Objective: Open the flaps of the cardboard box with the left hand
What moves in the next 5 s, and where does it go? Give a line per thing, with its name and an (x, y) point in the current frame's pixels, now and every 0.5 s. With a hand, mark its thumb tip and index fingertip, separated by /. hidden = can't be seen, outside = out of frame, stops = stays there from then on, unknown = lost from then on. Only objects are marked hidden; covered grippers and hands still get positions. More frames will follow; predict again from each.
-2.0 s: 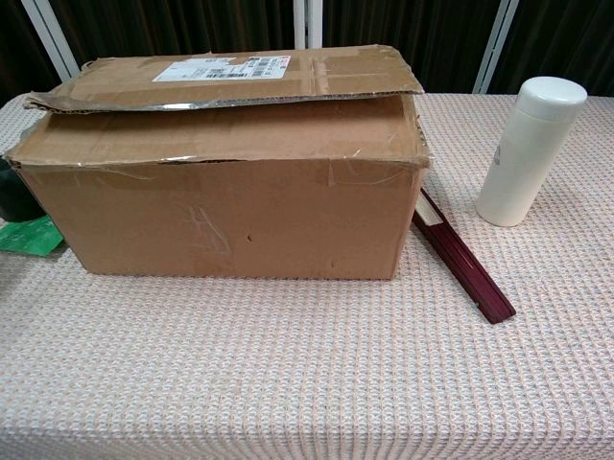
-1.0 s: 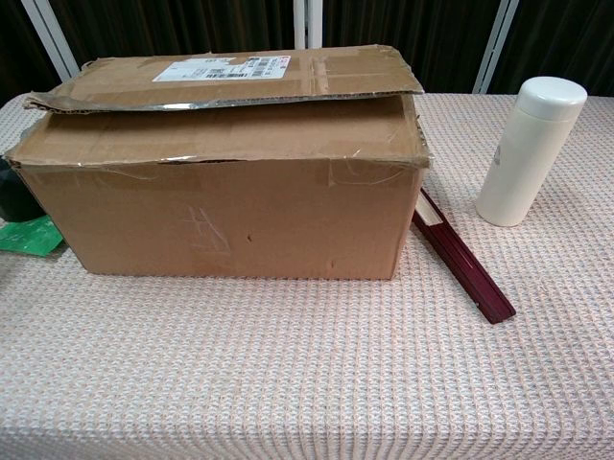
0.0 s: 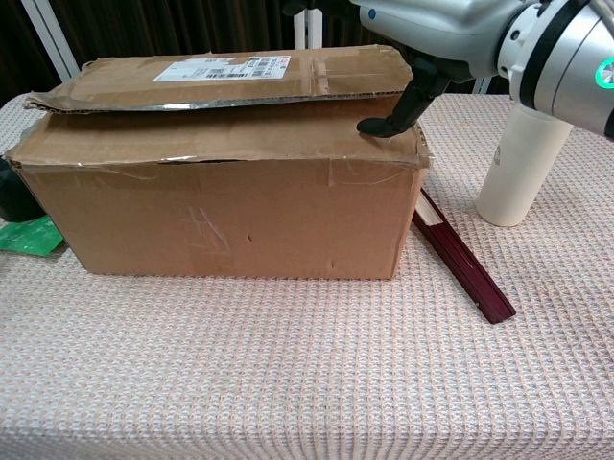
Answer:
brown cardboard box: (228, 163) (228, 163) (228, 149) (228, 149) (228, 158) (228, 162) (228, 164) (228, 164) (228, 165) (225, 152) (223, 146)
left robot hand: outside outside outside outside outside outside (200, 13)/(208, 1) (220, 39)/(229, 25) (228, 58)/(248, 27) outside outside
right robot hand: (359, 126)/(286, 11) (344, 96)/(288, 0) outside outside outside outside outside outside outside outside outside

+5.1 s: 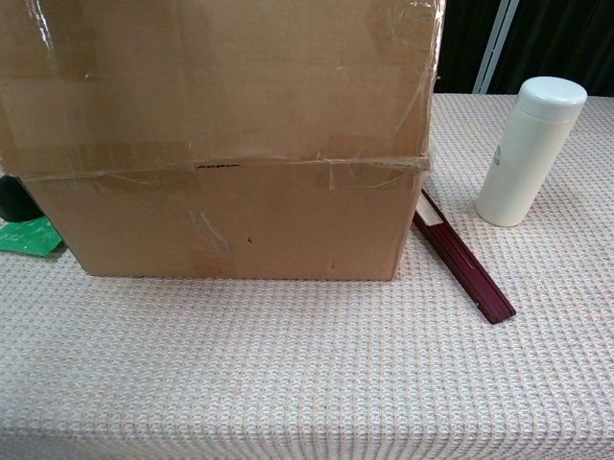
brown cardboard box: (223, 146) (225, 175) (227, 199) (228, 194) (228, 193) (229, 192) (231, 189) (237, 188) (242, 189) stops
left robot hand: outside outside outside outside (192, 82)/(242, 51) (252, 50)/(293, 41) outside outside outside (386, 50)/(380, 27) (336, 85)/(354, 39)

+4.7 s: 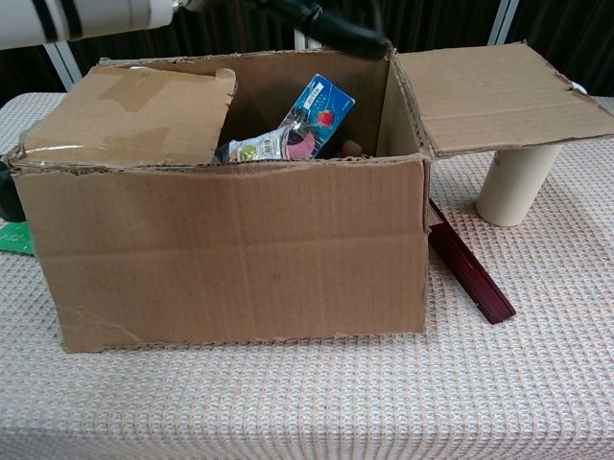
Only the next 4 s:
brown cardboard box: (244, 191) (244, 191) (244, 191) (244, 191) (233, 190) (230, 188) (228, 187) (225, 185) (228, 190)
left robot hand: (386, 50)/(380, 27) (303, 109)/(337, 47) (235, 157)/(301, 67) (225, 158)/(294, 80) (209, 120)/(281, 41) (186, 68)/(244, 7) outside outside outside

